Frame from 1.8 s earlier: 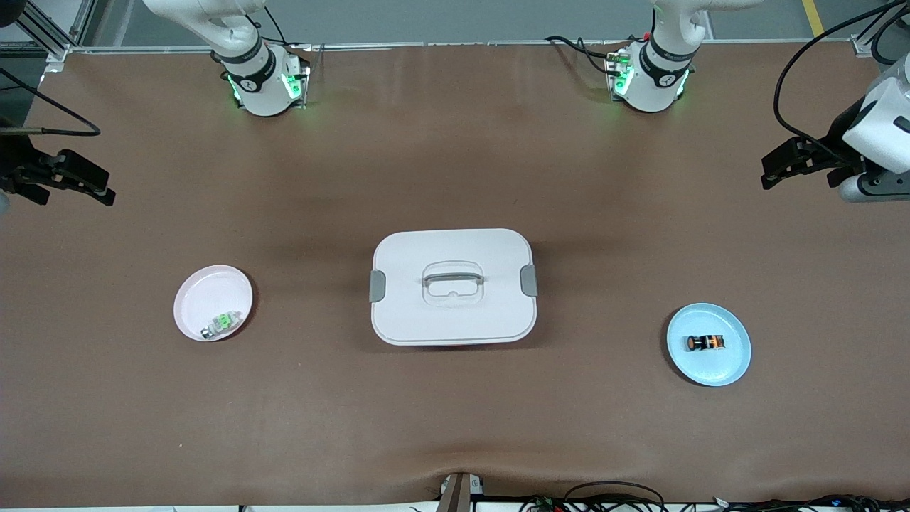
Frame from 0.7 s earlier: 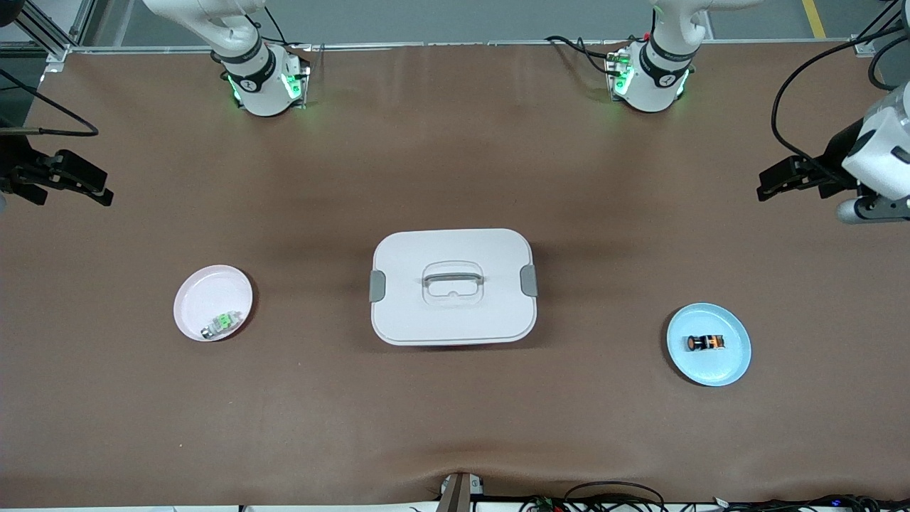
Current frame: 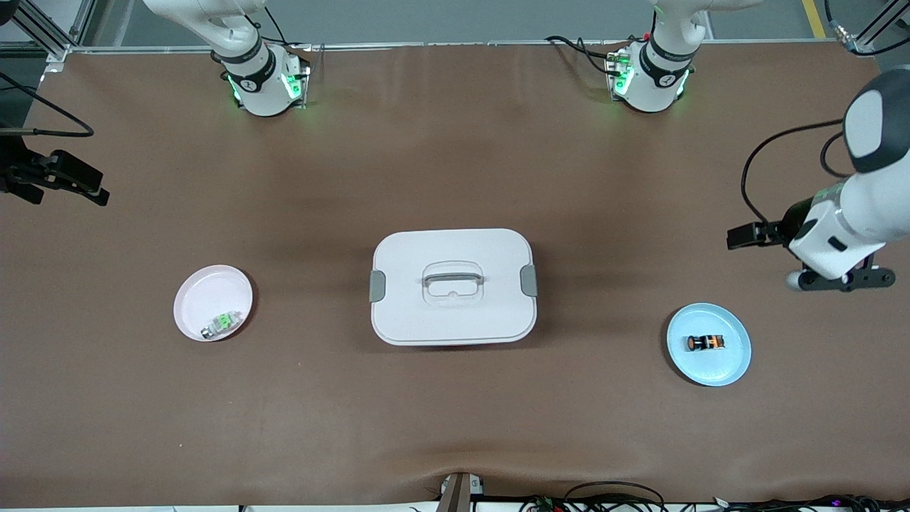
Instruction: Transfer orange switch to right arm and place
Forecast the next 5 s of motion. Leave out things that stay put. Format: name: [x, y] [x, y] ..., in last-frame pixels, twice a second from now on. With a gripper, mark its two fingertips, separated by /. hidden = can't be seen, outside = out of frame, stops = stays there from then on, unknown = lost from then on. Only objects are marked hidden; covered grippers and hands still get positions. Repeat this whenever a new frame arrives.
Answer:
orange and black switch: [705, 343] [705, 343] [705, 343] [705, 343] [705, 343] [705, 343] [705, 343] [705, 343] [707, 344] [720, 338] [735, 316]
robot's left gripper: [730, 244]/[780, 242] [714, 291]/[760, 291] [704, 316]/[747, 317] [696, 332]/[737, 332] [693, 336]/[733, 336] [688, 341]/[727, 340] [685, 344]/[724, 343] [688, 345]/[718, 344] [690, 348]/[718, 346] [706, 344]/[735, 337] [722, 321]/[751, 306]
robot's right gripper: [43, 198]/[104, 199] [43, 198]/[104, 199] [44, 198]/[104, 199] [44, 197]/[105, 198] [43, 197]/[104, 198] [31, 193]/[91, 197] [34, 190]/[94, 194] [37, 188]/[96, 191] [37, 187]/[96, 191] [38, 185]/[96, 189] [25, 193]/[85, 197]

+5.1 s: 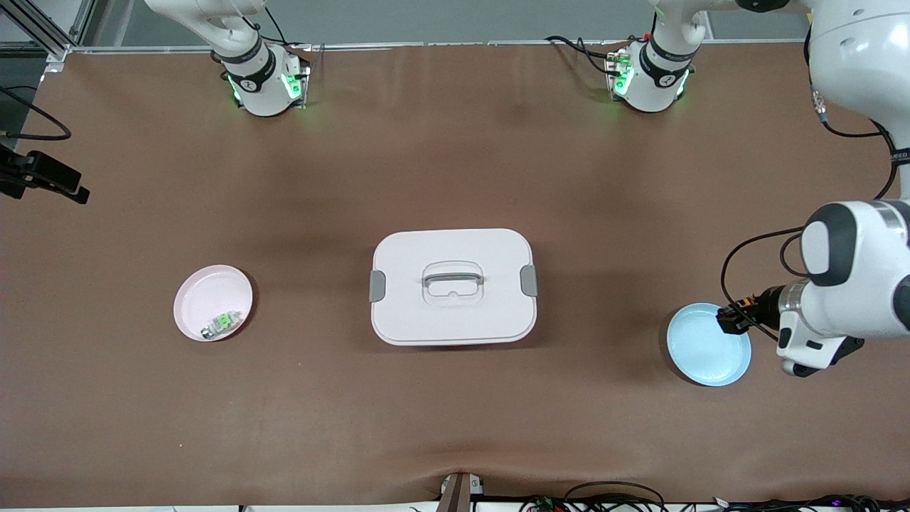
orange and black switch: [737, 313] [725, 286] [663, 270] [600, 254] [534, 236] [466, 216] [422, 204] [388, 188] stops
robot's left gripper: [720, 319]/[748, 303] [710, 306]/[725, 281] [673, 302]/[678, 267] [612, 284]/[615, 244] [530, 266]/[532, 226] [460, 243]/[462, 204] [420, 231]/[420, 195] [385, 215]/[386, 180] stops
robot's right gripper: [25, 193]/[84, 197] outside/[62, 193] [20, 173]/[80, 176] [88, 174]/[128, 167] [156, 152]/[184, 138] [254, 164]/[286, 152] [323, 185]/[356, 175] [355, 197]/[386, 188] [351, 206]/[381, 193] [357, 204]/[385, 191] [367, 205]/[395, 193]

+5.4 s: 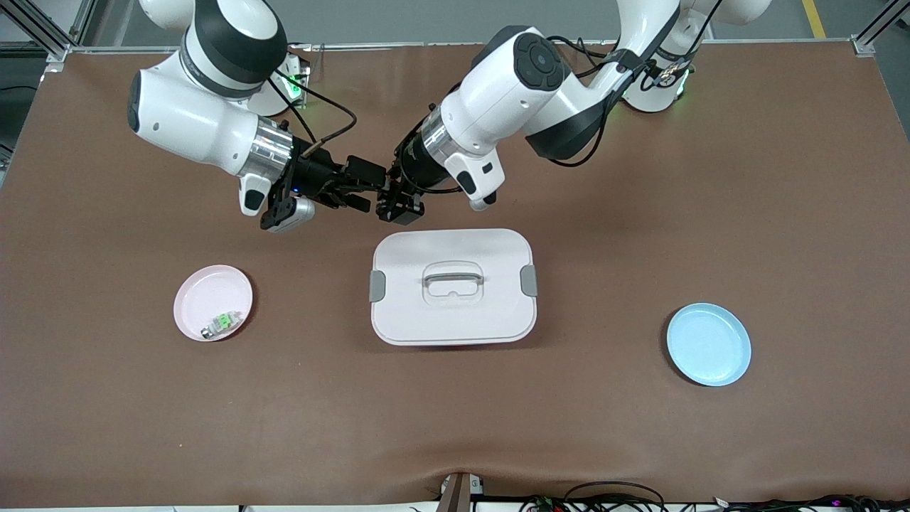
orange and black switch: [385, 186] [385, 186] [385, 186] [383, 186] [348, 202] [291, 223] [238, 245] [213, 269] [212, 283] [212, 288] [213, 291]
robot's left gripper: [384, 215]/[386, 182] [384, 216]/[386, 182] [383, 215]/[385, 182] [382, 215]/[384, 181] [385, 223]/[388, 178] [394, 235]/[407, 195] [450, 247]/[476, 216] [524, 263]/[553, 230] [596, 292]/[625, 259] [627, 285]/[670, 268] [664, 276]/[711, 269]
robot's right gripper: [372, 206]/[401, 193] [382, 205]/[403, 194] [392, 201]/[407, 193] [392, 200]/[406, 192] [355, 202]/[371, 192] [293, 222]/[309, 206] [231, 251]/[246, 234] [201, 276]/[212, 257] [207, 295]/[215, 277] [195, 305]/[202, 289] [205, 304]/[211, 288]

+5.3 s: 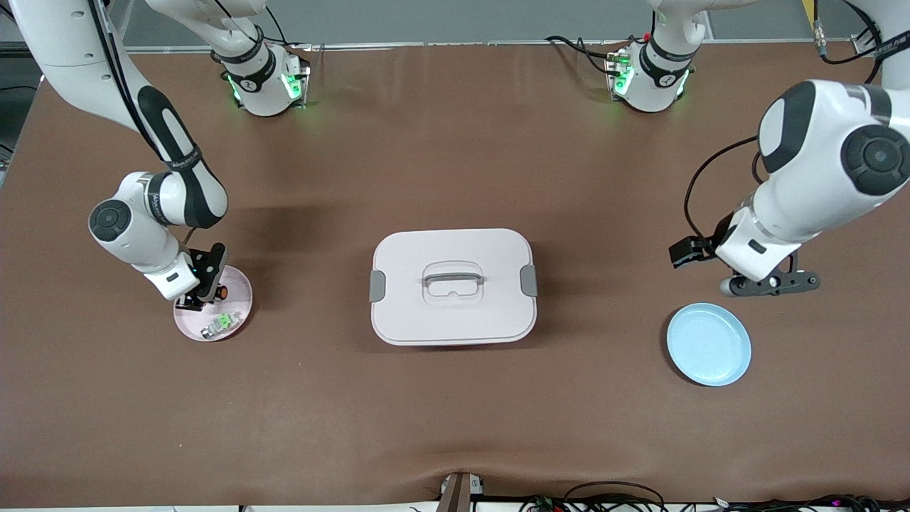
robot's left gripper: [676, 264]/[724, 260] [714, 217]/[768, 221] [738, 182]/[792, 184] [739, 206]/[792, 207] [741, 221]/[793, 223] [739, 232]/[792, 234] [734, 233]/[786, 236] [731, 233]/[785, 237] [739, 230]/[793, 231] [751, 216]/[807, 215] [764, 192]/[823, 191]
robot's right gripper: [208, 303]/[213, 287] [210, 302]/[216, 286] [200, 307]/[211, 281] [189, 309]/[202, 273] [156, 291]/[187, 263] [133, 282]/[173, 266] [99, 274]/[142, 281] [57, 282]/[102, 295] [32, 272]/[74, 286] [21, 242]/[73, 248] outside/[41, 217]

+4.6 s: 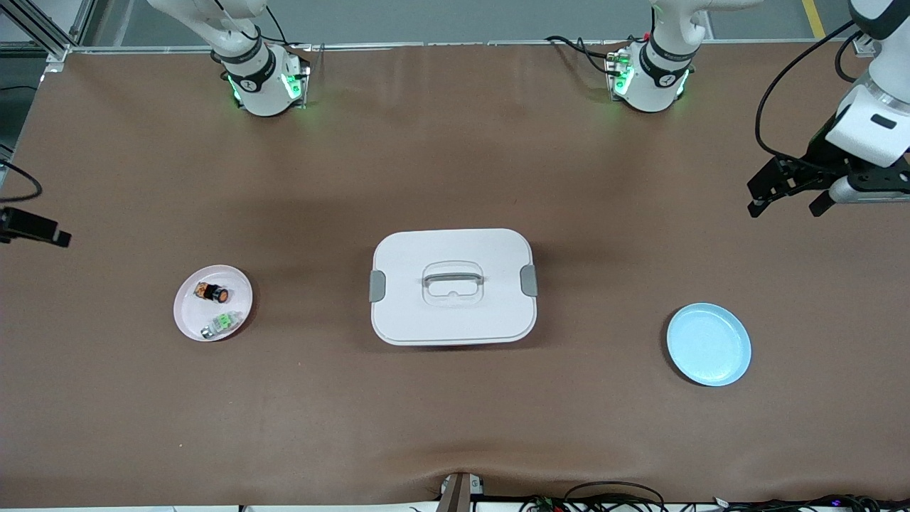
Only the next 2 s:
robot's left gripper: [753, 214]/[809, 213] [765, 189]/[824, 188] [767, 181]/[826, 180] [762, 186]/[821, 185] [763, 187]/[822, 186]
robot's right gripper: [14, 238]/[67, 242] outside/[41, 216] outside/[59, 210] [6, 193]/[63, 190] [20, 196]/[79, 193]

